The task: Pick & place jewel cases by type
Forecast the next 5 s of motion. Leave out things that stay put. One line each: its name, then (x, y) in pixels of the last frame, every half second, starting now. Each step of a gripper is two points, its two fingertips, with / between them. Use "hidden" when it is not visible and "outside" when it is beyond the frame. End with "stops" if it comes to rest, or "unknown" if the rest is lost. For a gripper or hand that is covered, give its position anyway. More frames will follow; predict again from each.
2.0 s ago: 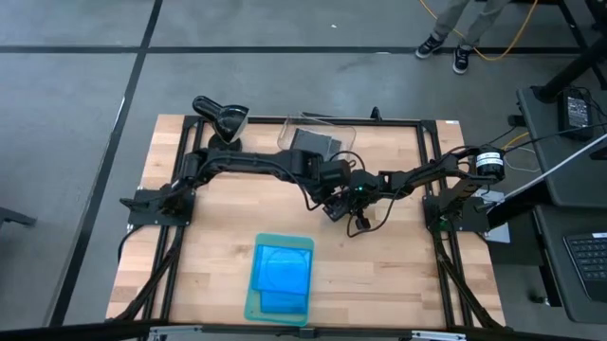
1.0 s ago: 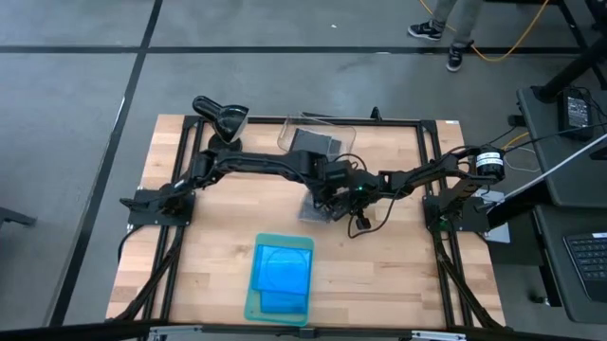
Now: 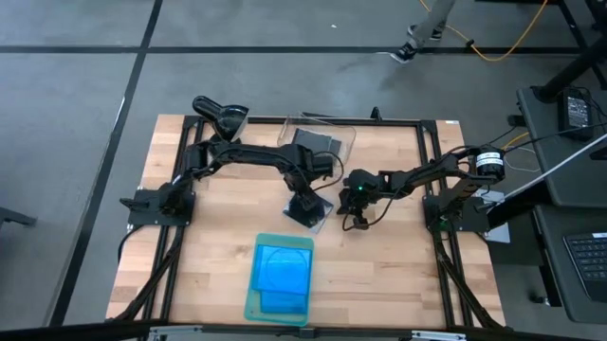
clear jewel case with black insert: (308, 209) (308, 209) (308, 209) (308, 209) (311, 209) (317, 209) (322, 209) (320, 210) stops
robot's left gripper: (297, 190)/(302, 196) (290, 188)/(295, 193) (286, 195)/(291, 199) (286, 201)/(290, 204) (289, 203)/(294, 205) (302, 209)/(307, 210) (324, 202)/(327, 205) (324, 205)/(327, 208) (316, 206)/(319, 209) (296, 201)/(303, 207) (301, 198)/(304, 202)

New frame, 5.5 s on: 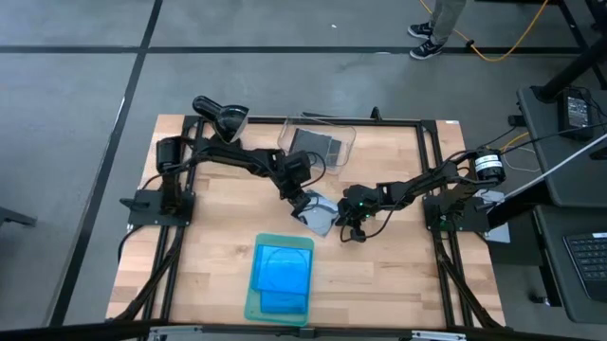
robot's left gripper: (303, 204)/(303, 204) (300, 226)/(300, 226) (307, 213)/(307, 213) (309, 216)/(309, 216) (307, 217)/(307, 217) (308, 217)/(308, 217) (311, 202)/(311, 202) (299, 204)/(300, 204) (297, 205)/(297, 205) stops
robot's right gripper: (338, 223)/(338, 223) (339, 224)/(339, 224) (338, 223)/(338, 223) (337, 221)/(336, 220) (335, 185)/(334, 183) (337, 186)/(336, 180) (340, 198)/(339, 193) (330, 214)/(327, 209) (313, 211)/(310, 206) (306, 208)/(304, 204) (317, 197)/(316, 194)

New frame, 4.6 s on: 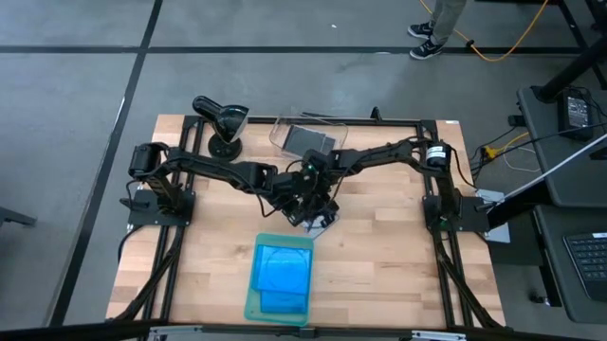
clear jewel case with black insert: (315, 215) (322, 207) (322, 208) (322, 208) (321, 209) (317, 209) (303, 207) (278, 203) (271, 201) stops
robot's left gripper: (297, 210)/(297, 210) (297, 208)/(297, 208) (297, 206)/(297, 207) (297, 205)/(297, 205) (296, 203)/(297, 203) (292, 200)/(292, 201) (290, 198)/(290, 199) (284, 198)/(284, 198) (249, 200)/(249, 201) (244, 214)/(244, 214) (245, 201)/(245, 201)
robot's right gripper: (310, 206)/(307, 202) (317, 196)/(317, 194) (318, 187)/(318, 186) (361, 200)/(361, 200) (348, 218)/(347, 217) (323, 210)/(322, 209) (346, 219)/(346, 218) (308, 207)/(308, 207) (305, 193)/(305, 192) (309, 180)/(309, 180) (315, 178)/(315, 177)

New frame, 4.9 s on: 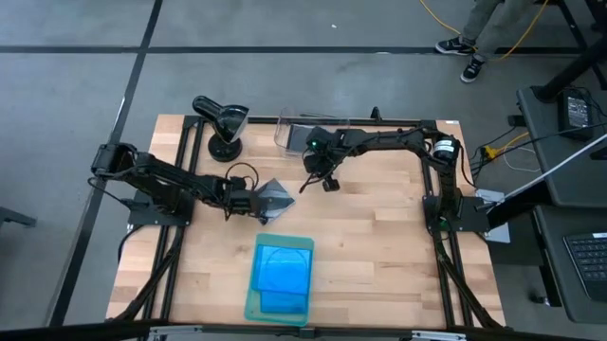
clear jewel case with black insert: (271, 201) (285, 192) (292, 194) (295, 196) stops
clear plastic bin: (312, 138) (314, 138) (316, 143) (316, 143) (319, 148) (323, 153) (318, 145) (313, 138) stops
robot's left gripper: (244, 206)/(244, 206) (262, 186)/(262, 186) (272, 187)/(273, 187) (274, 193)/(274, 193) (274, 196)/(274, 196) (277, 192)/(277, 192) (277, 197)/(278, 197) (277, 197)/(277, 197) (278, 201)/(279, 201) (276, 199)/(280, 201) (269, 197)/(279, 199)
robot's right gripper: (312, 177)/(312, 177) (318, 180)/(318, 179) (320, 186)/(320, 186) (325, 185)/(325, 185) (330, 199)/(330, 198) (328, 187)/(328, 186) (324, 166)/(324, 165) (325, 175)/(325, 175) (337, 190)/(337, 189) (334, 202)/(333, 198) (329, 202)/(327, 197)

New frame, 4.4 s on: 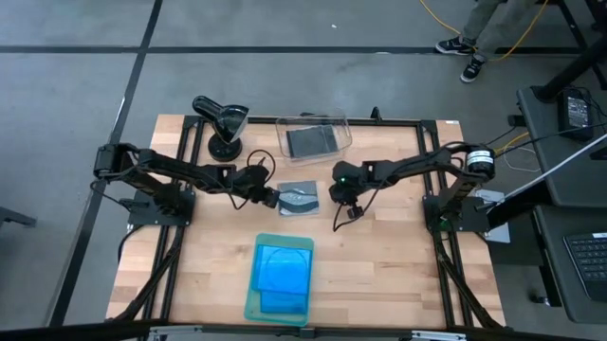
robot's left gripper: (276, 198)/(279, 199) (270, 197)/(279, 200) (271, 198)/(281, 200) (273, 198)/(284, 200) (276, 198)/(286, 199) (279, 199)/(289, 201) (283, 198)/(293, 199) (284, 197)/(293, 198) (286, 190)/(295, 191) (291, 187)/(299, 189) (291, 187)/(296, 188)
robot's right gripper: (336, 201)/(334, 198) (329, 202)/(327, 197) (326, 202)/(324, 197) (324, 203)/(323, 200) stops

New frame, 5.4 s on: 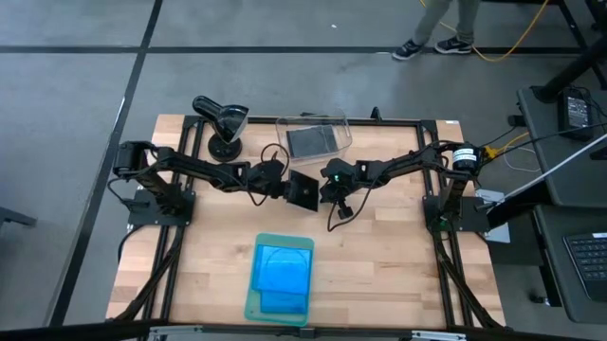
clear jewel case with black insert: (303, 190) (304, 189) (303, 182) (309, 171) (314, 160) (316, 148) (317, 143) (314, 132) (311, 122) (311, 120) (310, 117)
robot's left gripper: (296, 192)/(300, 193) (297, 191)/(298, 192) (297, 184)/(297, 184) (292, 155)/(292, 156) (292, 145)/(292, 147) (300, 156)/(300, 157) (307, 153)/(307, 154) (303, 143)/(303, 144) (285, 133)/(286, 134) (293, 146)/(294, 146) (298, 128)/(299, 129)
robot's right gripper: (322, 203)/(322, 203) (323, 203)/(323, 203) (332, 192)/(332, 192) (345, 176)/(345, 175) (344, 167)/(344, 166) stops

